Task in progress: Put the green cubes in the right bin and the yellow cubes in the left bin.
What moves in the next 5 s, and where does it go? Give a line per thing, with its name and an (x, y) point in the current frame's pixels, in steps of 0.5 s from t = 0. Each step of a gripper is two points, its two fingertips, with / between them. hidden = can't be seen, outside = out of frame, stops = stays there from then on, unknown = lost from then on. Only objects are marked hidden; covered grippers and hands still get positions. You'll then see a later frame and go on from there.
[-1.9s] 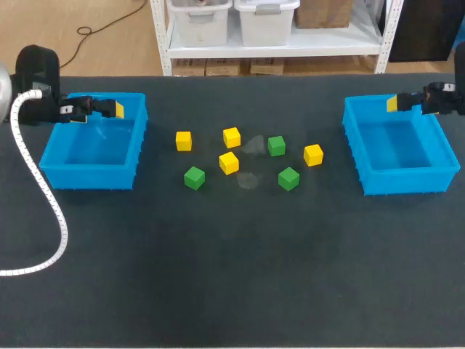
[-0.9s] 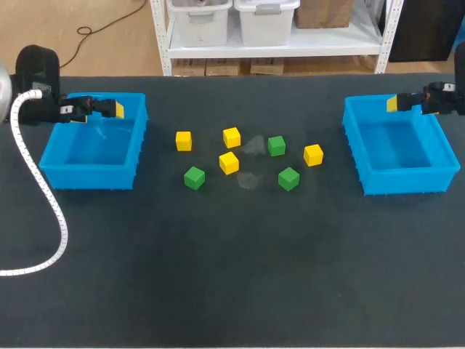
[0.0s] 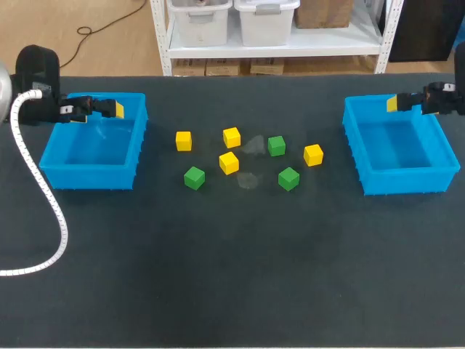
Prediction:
green cube: (276, 146) (276, 146) (276, 146) (276, 146) (276, 146) (276, 146) (276, 146) (278, 145) (298, 145) (338, 147) (378, 148)
robot's right gripper: (390, 108)/(422, 110) (389, 110)/(421, 112) (341, 112)/(379, 107) (289, 139)/(328, 123) (275, 138)/(310, 121) (268, 140)/(301, 127) (264, 148)/(298, 136) (270, 155)/(295, 146) (277, 149)/(290, 145) (321, 91)/(336, 87) (391, 121)/(407, 121)

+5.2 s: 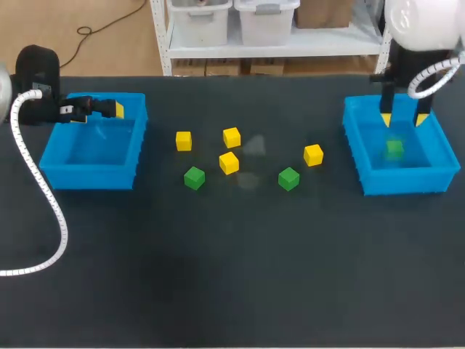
green cube: (194, 178) (194, 178) (194, 178) (194, 178) (194, 178) (194, 178) hidden hidden hidden (313, 62) (336, 99)
robot's right gripper: (391, 125)/(415, 125) (317, 103)/(358, 93) (228, 123)/(261, 100) (211, 167)/(232, 137) (191, 186)/(211, 156) (188, 191)/(208, 162) (190, 196)/(209, 169) (195, 184)/(202, 174) (214, 116)/(224, 108) (309, 72)/(323, 67) (384, 107)/(401, 107)

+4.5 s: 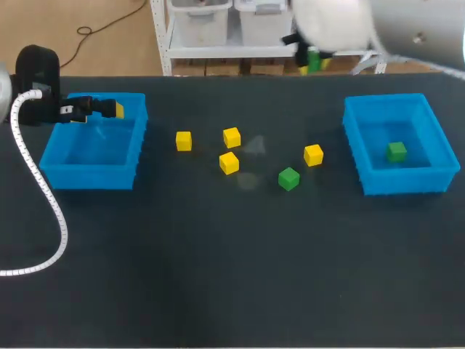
green cube: (313, 62) (336, 99) (359, 137) (373, 159) (373, 159) hidden hidden hidden hidden hidden hidden
robot's right gripper: (309, 72)/(323, 67) (384, 107)/(401, 107) (377, 117)/(416, 119) (329, 118)/(376, 109) (284, 154)/(327, 140) (274, 186)/(313, 169) (272, 183)/(308, 168) (272, 189)/(307, 174) (283, 194)/(312, 172) (281, 196)/(309, 173) (287, 185)/(297, 177)

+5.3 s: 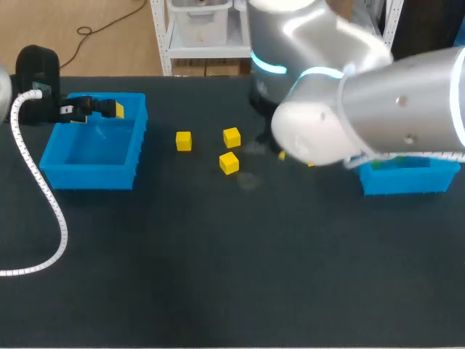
green cube: hidden (357, 93) (408, 113) (403, 127) (395, 127) (390, 124) stops
yellow cube: (229, 163) (229, 163) (229, 163) (229, 163) (229, 163) (229, 163) (229, 163) (229, 163) (229, 163) (229, 163) (205, 133)
robot's left gripper: (85, 118)/(120, 114) (85, 118)/(120, 114) (85, 118)/(120, 114) (85, 118)/(120, 114) (85, 118)/(120, 114) (85, 118)/(120, 114) (133, 99)/(167, 113) (188, 124)/(211, 149) (211, 142)/(234, 165) (220, 158)/(236, 174) (219, 142)/(228, 149)
robot's right gripper: (283, 157)/(294, 148) (349, 103)/(364, 98) (397, 118)/(413, 121) (398, 122)/(413, 125) (384, 120)/(421, 127) stops

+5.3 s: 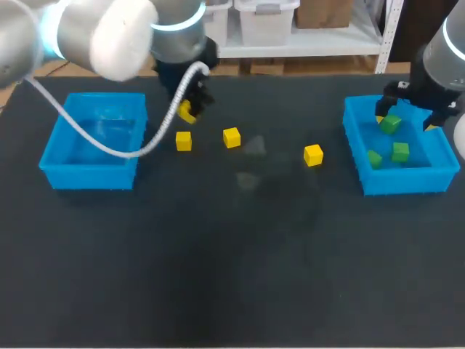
yellow cube: (187, 110) (116, 99) (106, 123) (118, 139) stops
yellow cube: (184, 141) (184, 141) (184, 141) (184, 141) (184, 141) (184, 141) (184, 141) (186, 139) (187, 129) (139, 111) (109, 123)
robot's left gripper: (181, 111)/(192, 118) (109, 102)/(123, 107) (91, 110)/(112, 118) (134, 102)/(169, 118) (167, 115)/(203, 126) (165, 127)/(204, 133) (159, 141)/(197, 145) (173, 144)/(199, 148) (181, 133)/(193, 136) (143, 91)/(157, 95) (82, 122)/(102, 127)

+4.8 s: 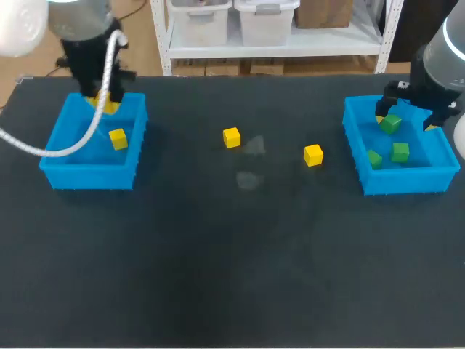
yellow cube: (104, 102) (118, 154) (118, 154) (118, 154) (118, 154) (118, 154) (118, 154) (119, 154) (122, 156) stops
yellow cube: (232, 137) (232, 137) (232, 137) (232, 137) (232, 131) (231, 113) (174, 78) (104, 100) (92, 151) (85, 152) (78, 152)
robot's left gripper: (96, 105)/(111, 108) (96, 105)/(132, 117) (185, 103)/(214, 125) (216, 117)/(237, 140) (223, 131)/(238, 149) (231, 121)/(238, 129) (162, 71)/(173, 78) (93, 105)/(106, 109) (100, 81)/(133, 95) (214, 83)/(243, 107) (273, 123)/(291, 152)

